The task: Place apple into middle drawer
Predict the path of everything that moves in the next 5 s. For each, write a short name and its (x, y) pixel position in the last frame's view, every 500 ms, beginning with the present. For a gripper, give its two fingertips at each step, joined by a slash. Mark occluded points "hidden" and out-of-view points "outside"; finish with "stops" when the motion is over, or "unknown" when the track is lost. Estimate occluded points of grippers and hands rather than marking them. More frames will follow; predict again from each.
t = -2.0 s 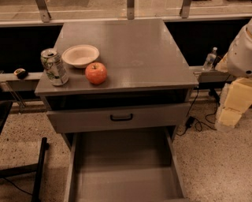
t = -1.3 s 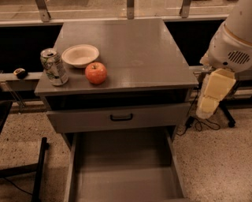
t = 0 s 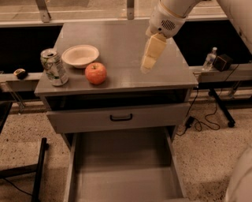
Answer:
red apple: (96, 73) (96, 73) (96, 73) (96, 73) (96, 73) (97, 74) (101, 73) (108, 78) (109, 94) stops
white paper bowl: (81, 56) (81, 56) (81, 56) (80, 56) (80, 53) (86, 52) (89, 52) stops
robot gripper: (145, 71)/(146, 34) (126, 73)/(129, 38) (104, 77)/(110, 44) (92, 83)/(99, 53) (85, 85)/(91, 58) (84, 84)/(89, 63) (89, 81)/(93, 64) (96, 87)/(99, 68) (98, 105)/(100, 85) stops

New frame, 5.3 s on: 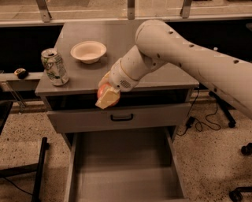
red apple: (109, 95) (107, 109) (103, 117) (103, 129) (115, 154) (123, 166) (129, 169) (130, 173) (130, 175) (130, 175) (130, 177)
robot gripper: (98, 106)/(99, 86) (95, 122)/(98, 99) (90, 129)/(94, 105) (90, 140)/(95, 116) (103, 164)/(108, 142) (112, 176)/(117, 154) (120, 179)/(123, 159) (122, 182)/(125, 164) (123, 184)/(126, 166) (122, 184)/(125, 167) (122, 187)/(124, 167)

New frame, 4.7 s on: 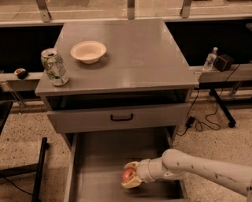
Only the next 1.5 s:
red apple: (130, 176) (130, 178) (130, 181) (130, 182)
robot gripper: (122, 185)/(124, 167) (122, 190)/(126, 165) (124, 196)/(130, 157) (126, 199)/(129, 156)

